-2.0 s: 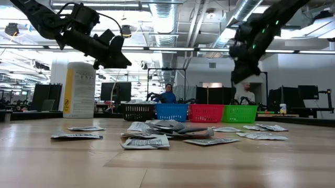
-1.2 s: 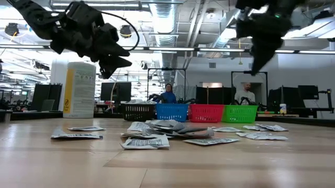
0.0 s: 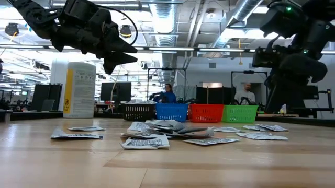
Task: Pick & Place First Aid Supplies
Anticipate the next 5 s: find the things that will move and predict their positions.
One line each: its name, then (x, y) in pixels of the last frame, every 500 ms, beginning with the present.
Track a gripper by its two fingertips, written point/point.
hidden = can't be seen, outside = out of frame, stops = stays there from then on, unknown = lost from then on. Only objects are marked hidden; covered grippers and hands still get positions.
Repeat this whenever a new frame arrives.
white first aid packet: (272, 127) (268, 128) (264, 127) (258, 108) (247, 87) (237, 80) (239, 99) hidden hidden hidden hidden
robot's left gripper: (137, 60)/(136, 52) (137, 60)/(137, 52) (137, 60)/(137, 52) (137, 60)/(137, 52) (137, 60)/(137, 52) (137, 60)/(137, 53) (137, 60)/(137, 53) (137, 60)/(137, 53) (137, 59)/(136, 50) (130, 53)/(128, 42) (110, 48)/(106, 37)
robot's right gripper: (266, 112)/(264, 113) (271, 139)/(268, 138) (268, 137)/(267, 136) (262, 118)/(262, 118) (237, 75)/(237, 75) (234, 80)/(234, 80) (234, 98)/(235, 98) (230, 94)/(236, 95) (222, 67)/(224, 69) (236, 68)/(234, 74) (257, 115)/(254, 119)

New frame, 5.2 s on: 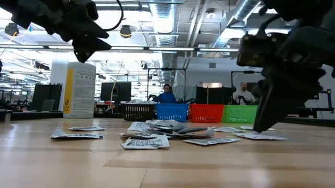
white first aid packet: (258, 128) (258, 128) (258, 128) (258, 128) (258, 128) (258, 128) (260, 128) (256, 125) (247, 102) hidden hidden
white first aid packet: (265, 137) (254, 137) (257, 137) stops
white first aid packet: (250, 135) (241, 134) (244, 134) stops
robot's right gripper: (259, 129)/(256, 131) (251, 139)/(246, 136) (256, 129)/(250, 128) (235, 65)/(233, 68) (253, 105)/(253, 104) (245, 118)/(246, 118) (257, 133)/(258, 132) (260, 143)/(260, 142) (241, 104)/(241, 104) outside outside

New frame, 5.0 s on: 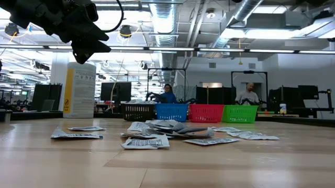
white first aid packet: hidden hidden hidden hidden hidden hidden hidden (205, 42) (201, 77) (199, 88) hidden
robot's left gripper: (110, 50)/(107, 40) (110, 50)/(107, 40) (110, 50)/(107, 40) (110, 50)/(107, 40) (110, 50)/(107, 40) (110, 50)/(107, 40) (110, 50)/(107, 40) (111, 51)/(109, 42) (115, 56)/(116, 49) (115, 59)/(116, 52) (114, 61)/(115, 55)
robot's right gripper: outside outside outside outside outside outside outside (198, 38)/(199, 40) (198, 82)/(199, 83) (192, 81)/(196, 83) (191, 81)/(197, 85)

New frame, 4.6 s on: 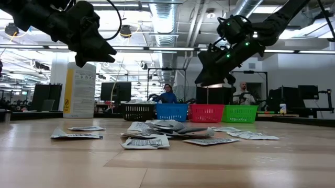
white first aid packet: (86, 128) (86, 128) (86, 128) (86, 128) (87, 128) (93, 129) (97, 129) (96, 128) (94, 126) (99, 117) (119, 83)
robot's left gripper: (114, 61)/(115, 54) (114, 62)/(115, 55) (102, 78)/(101, 75) (89, 92)/(82, 90) (87, 106)/(74, 108) (88, 129)/(75, 133) (99, 110)/(87, 112) (89, 126)/(75, 128) (86, 135)/(74, 137) (81, 135)/(81, 135) (111, 89)/(110, 89)
robot's right gripper: (194, 82)/(199, 85) (188, 78)/(193, 81) (183, 72)/(186, 74) (185, 66)/(185, 69) (187, 60)/(187, 65) (187, 59)/(188, 64) (187, 59)/(188, 64) (187, 59)/(188, 64) (187, 59)/(188, 64) (187, 58)/(188, 63) (177, 42)/(177, 43)

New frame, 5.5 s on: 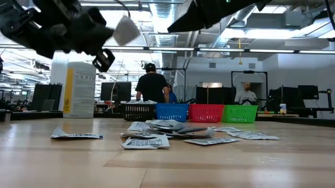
white first aid packet: (126, 31) (136, 2) (144, 1) hidden hidden hidden (150, 1) (151, 1) (153, 4) (166, 27) (202, 68)
robot's left gripper: (114, 35)/(114, 35) outside outside outside outside outside outside outside (143, 1)/outside (147, 10)/outside (147, 18)/(142, 8)
robot's right gripper: (168, 30)/(168, 31) (158, 9)/(158, 13) outside (157, 0)/(156, 5) outside outside outside outside outside (163, 23)/(163, 23) (208, 69)/(208, 69)

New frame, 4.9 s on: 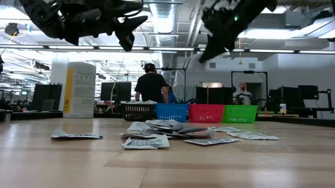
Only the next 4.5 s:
white first aid packet: (197, 64) (221, 86) hidden hidden hidden hidden hidden hidden hidden hidden
robot's left gripper: (147, 17)/(141, 6) (147, 19)/(142, 9) (145, 19)/(140, 9) (133, 43)/(126, 34) (109, 71)/(100, 65) (64, 116)/(54, 110) (70, 118)/(67, 108) (76, 138)/(76, 128) (71, 114)/(67, 101) (48, 130)/(46, 117)
robot's right gripper: (198, 61)/(198, 61) (223, 88)/(223, 88) (228, 96)/(230, 95) (202, 44)/(206, 47) (208, 24)/(209, 34) (207, 16)/(205, 33) outside/(214, 23) outside/(215, 22) outside/(217, 21) outside/(216, 20)

